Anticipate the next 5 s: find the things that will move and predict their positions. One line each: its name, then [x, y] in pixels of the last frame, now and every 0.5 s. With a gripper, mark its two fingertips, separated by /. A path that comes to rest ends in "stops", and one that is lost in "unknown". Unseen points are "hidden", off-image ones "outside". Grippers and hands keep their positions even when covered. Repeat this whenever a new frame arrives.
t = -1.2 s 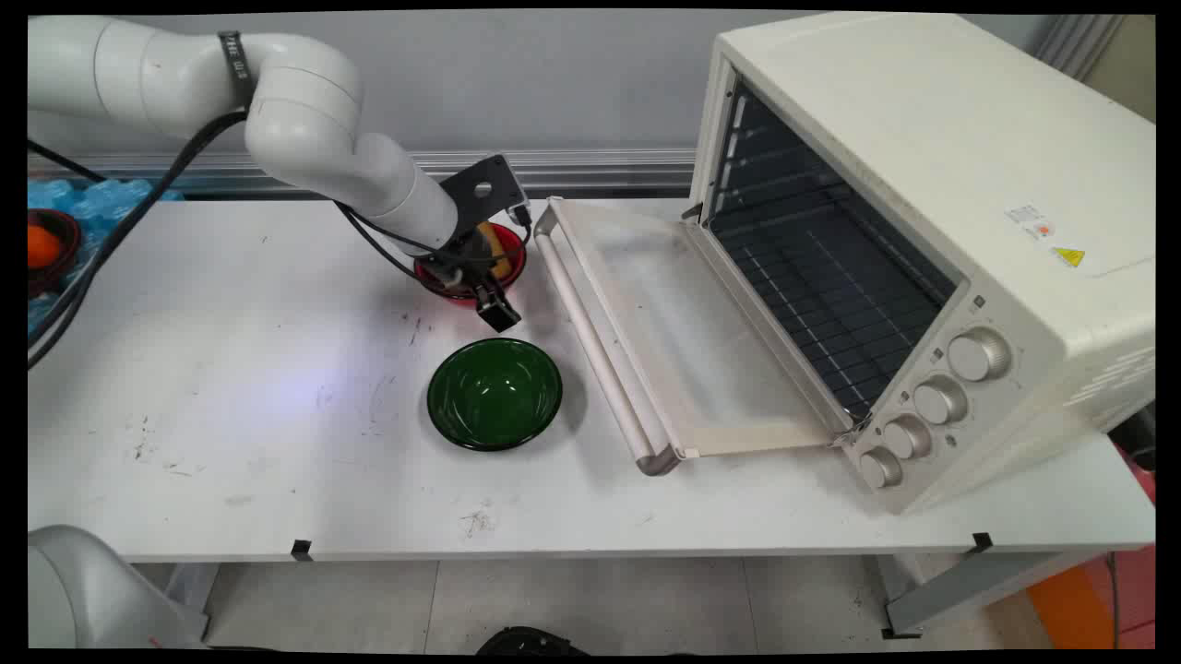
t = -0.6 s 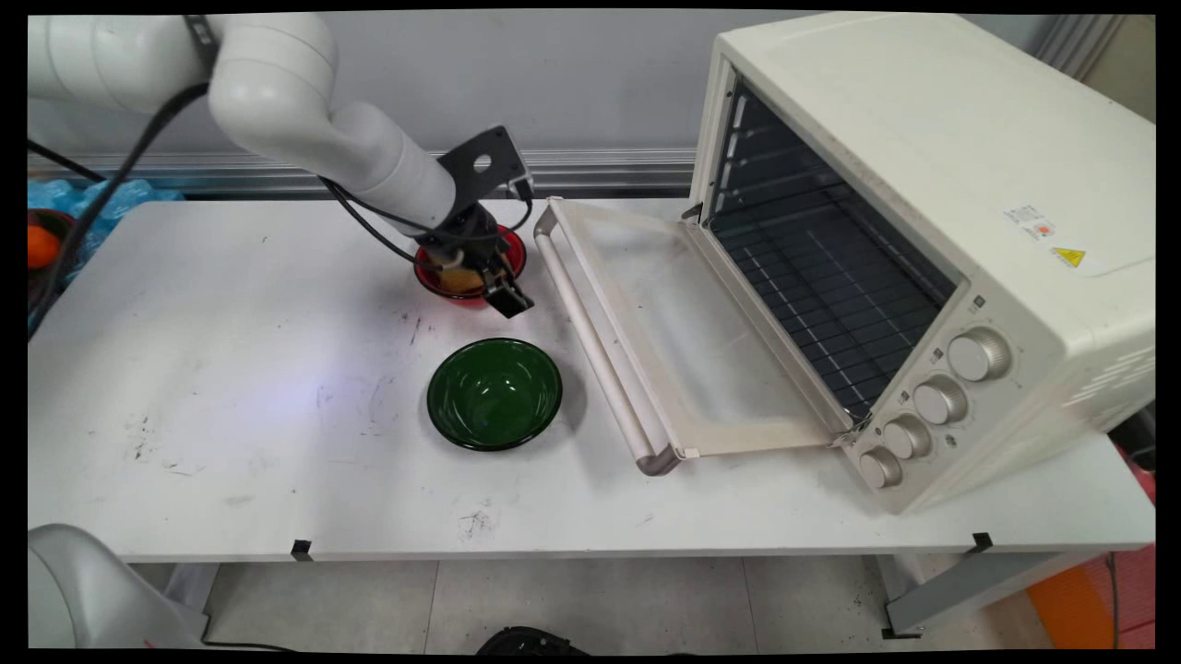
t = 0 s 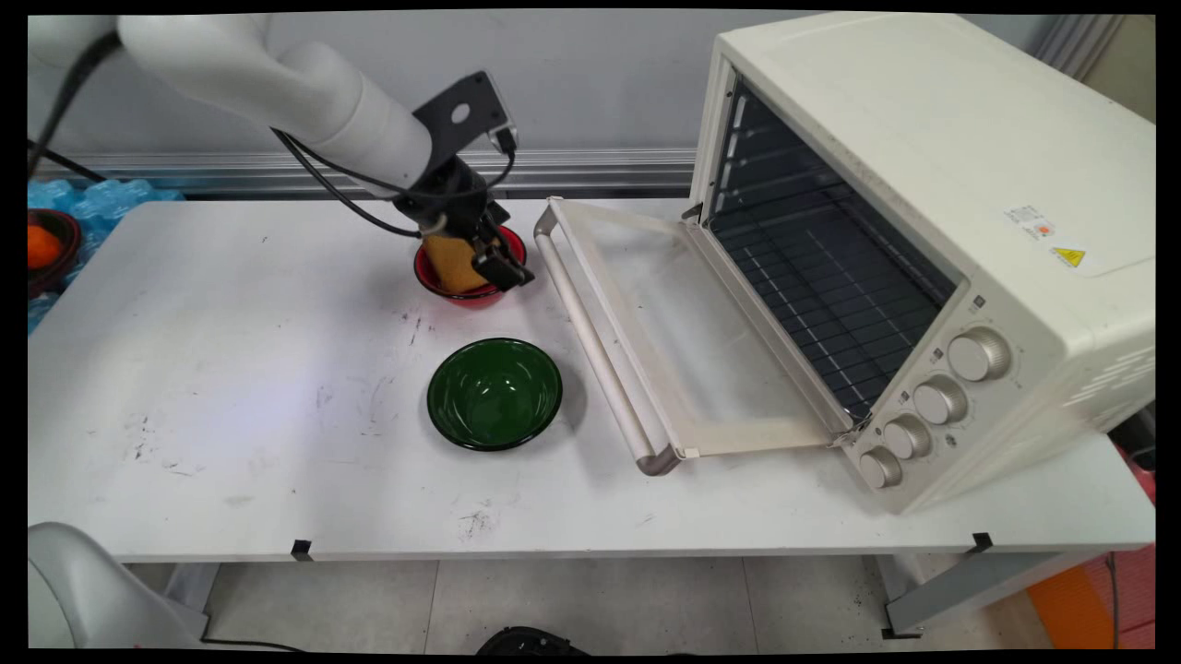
black two-finger gripper: [526, 282]/[506, 229] [521, 268]/[499, 202] [514, 260]/[494, 192] [510, 268]/[491, 199] [512, 287]/[491, 219] [523, 307]/[500, 241] [540, 327]/[516, 264] [558, 348]/[532, 287] [564, 362]/[541, 304] [568, 375]/[548, 320] [572, 387]/[555, 336]

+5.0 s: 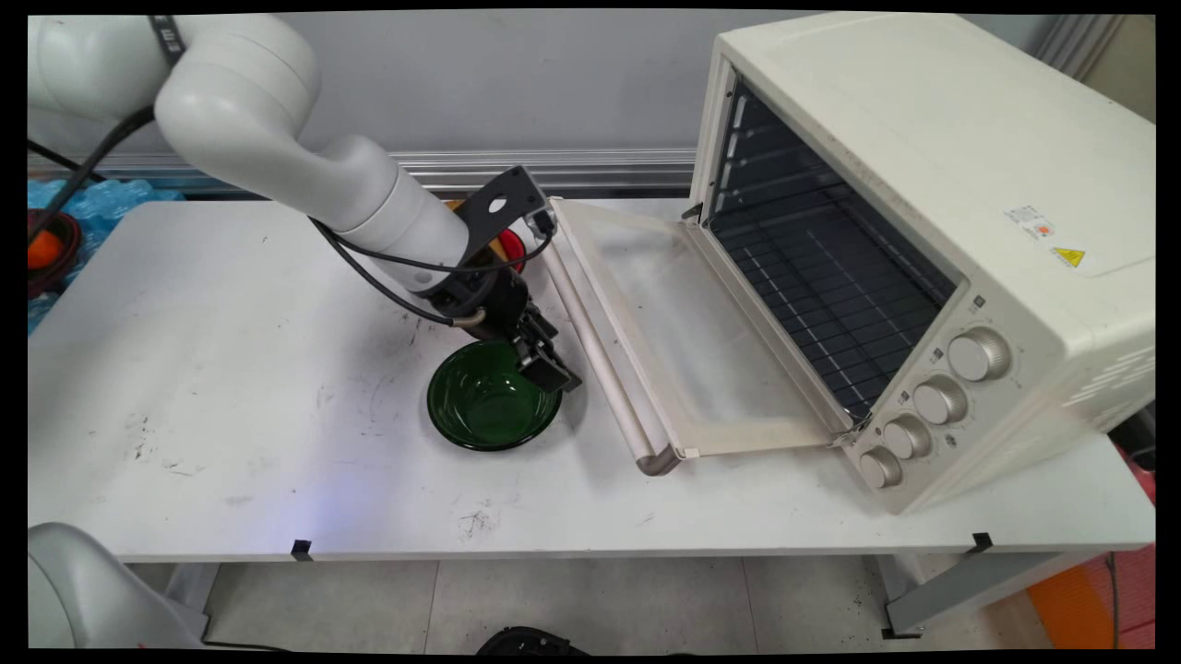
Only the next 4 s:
toaster oven door with handle: [679, 332] [679, 332] [679, 332] [681, 330] [690, 322] [701, 312] [721, 294] [756, 271] [816, 240]
black two-finger gripper: [572, 387]/[555, 336] [573, 362]/[568, 347] [576, 350]/[572, 340] [578, 344]/[574, 335] [591, 330]/[587, 320] [605, 316]/[599, 305] [627, 290]/[622, 279] [657, 251]/[652, 240] [697, 212]/[694, 201]

